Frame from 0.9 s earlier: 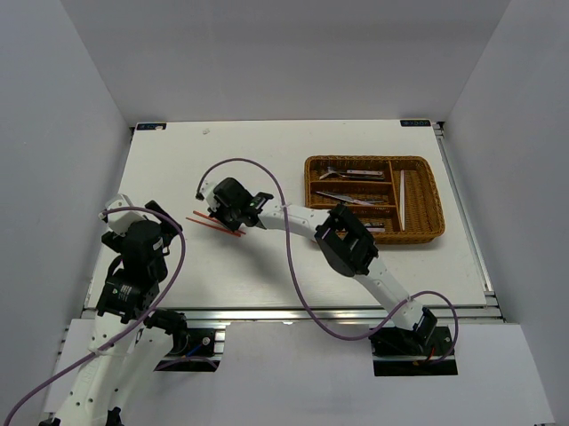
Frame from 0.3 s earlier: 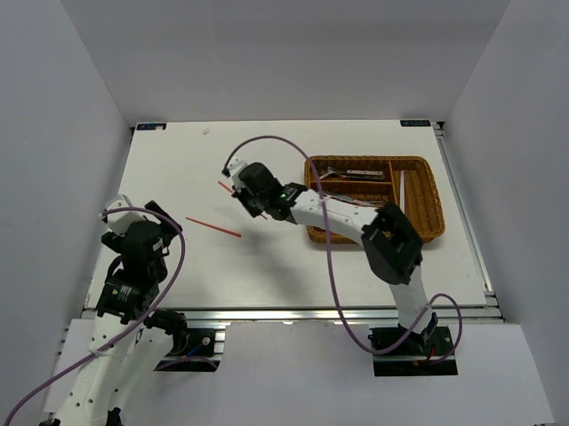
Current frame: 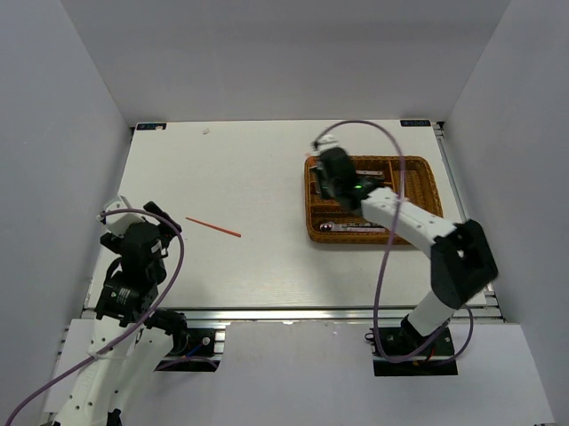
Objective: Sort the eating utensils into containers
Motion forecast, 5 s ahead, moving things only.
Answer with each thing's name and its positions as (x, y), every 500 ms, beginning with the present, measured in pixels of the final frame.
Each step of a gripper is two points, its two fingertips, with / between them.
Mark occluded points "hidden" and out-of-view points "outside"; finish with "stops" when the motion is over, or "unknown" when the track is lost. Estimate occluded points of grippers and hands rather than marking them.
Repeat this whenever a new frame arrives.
orange chopstick: (325, 180) (385, 200) (410, 208) stops
orange chopstick: (213, 227) (213, 227) (213, 227) (213, 227) (215, 225) (251, 208) (361, 179) (409, 188) (415, 202) stops
robot's left gripper: (136, 233)/(164, 213) (139, 232)/(167, 213) (139, 231)/(167, 213) (131, 234)/(158, 213) (132, 234)/(160, 213) (132, 234)/(160, 213) (133, 233)/(160, 213) (137, 231)/(165, 212) (139, 228)/(168, 210) (87, 210)/(123, 187) (86, 230)/(122, 207)
robot's right gripper: (324, 184)/(324, 184) (423, 189)/(423, 189) (373, 178)/(402, 177) (222, 224)/(234, 208) (233, 233)/(235, 231) (256, 243)/(256, 243) (389, 185)/(389, 185) (418, 204)/(418, 204) (415, 179)/(446, 186) (432, 207)/(470, 213) (427, 225)/(464, 229)

